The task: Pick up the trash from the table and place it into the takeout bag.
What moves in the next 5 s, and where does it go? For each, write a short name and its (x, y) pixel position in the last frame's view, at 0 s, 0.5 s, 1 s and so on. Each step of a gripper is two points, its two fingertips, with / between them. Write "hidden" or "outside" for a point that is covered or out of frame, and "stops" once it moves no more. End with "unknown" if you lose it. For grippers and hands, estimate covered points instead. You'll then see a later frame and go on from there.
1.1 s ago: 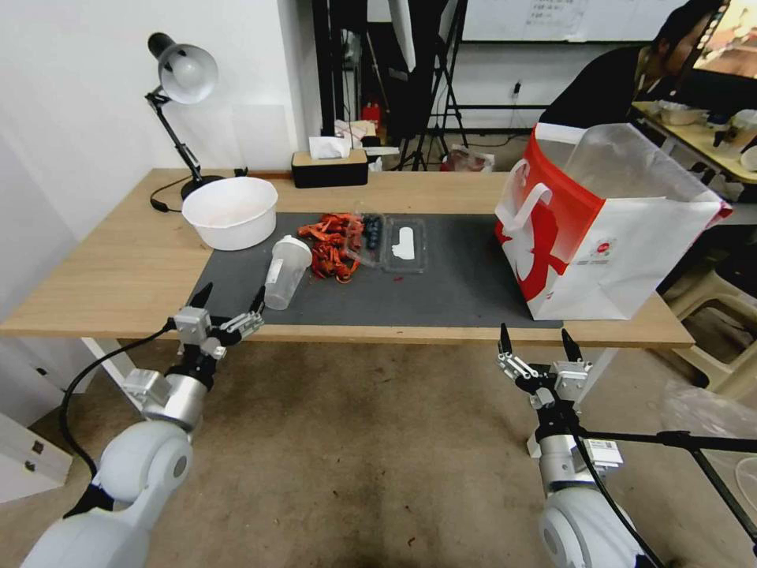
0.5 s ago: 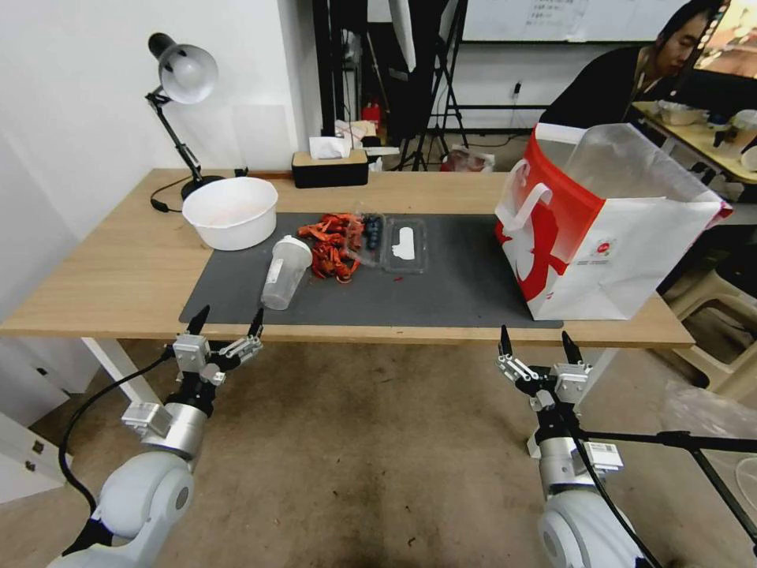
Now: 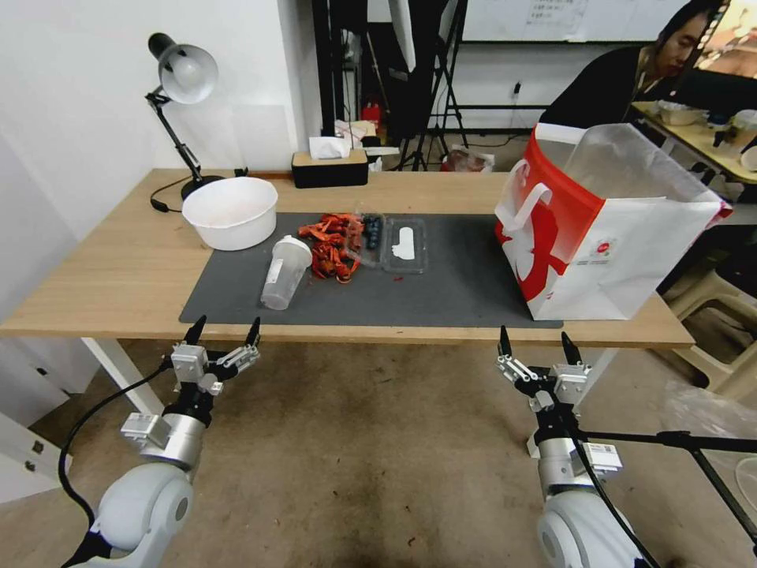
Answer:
clear plastic cup with white lid: (286, 271) (286, 271) (286, 271) (286, 271) (288, 266) (293, 253) (298, 240) (335, 196) (408, 157) (482, 119) (546, 109)
robot's left gripper: (207, 318)/(259, 320) (214, 304)/(265, 308) (244, 293)/(292, 299) (254, 288)/(300, 293) (256, 291)/(299, 294) (271, 292)/(294, 294) (281, 261)/(304, 266) (313, 222)/(334, 230) (359, 170)/(380, 180) (443, 142)/(465, 156) (529, 115)/(553, 132)

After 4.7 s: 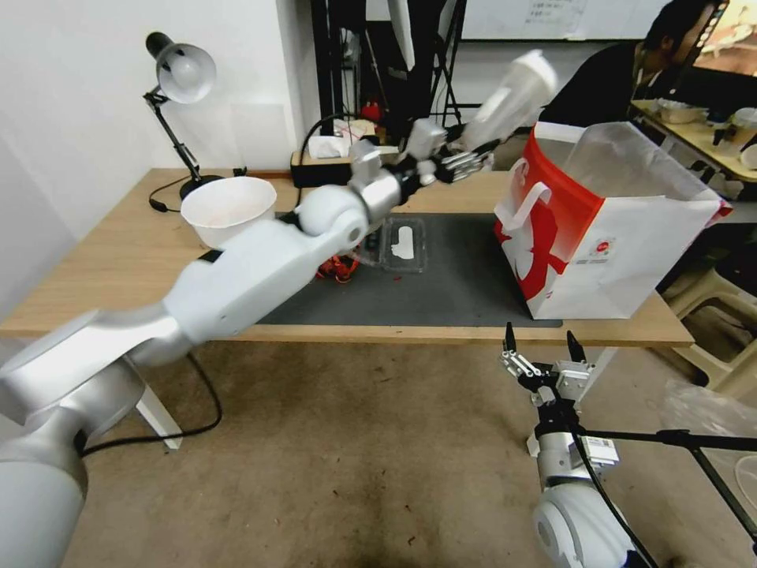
clear plastic cup with white lid: (511, 103) (569, 113) (627, 122) hidden hidden hidden hidden hidden hidden hidden hidden
robot's left gripper: (478, 125)/(501, 140) (555, 123)/(579, 142) (600, 138)/(624, 159) (574, 124)/(619, 160) (481, 117)/(529, 138) (386, 156)/(427, 169) (315, 181)/(356, 189) (271, 215)/(315, 223) (231, 255)/(278, 262) (202, 277)/(252, 280) (194, 308)/(243, 309)

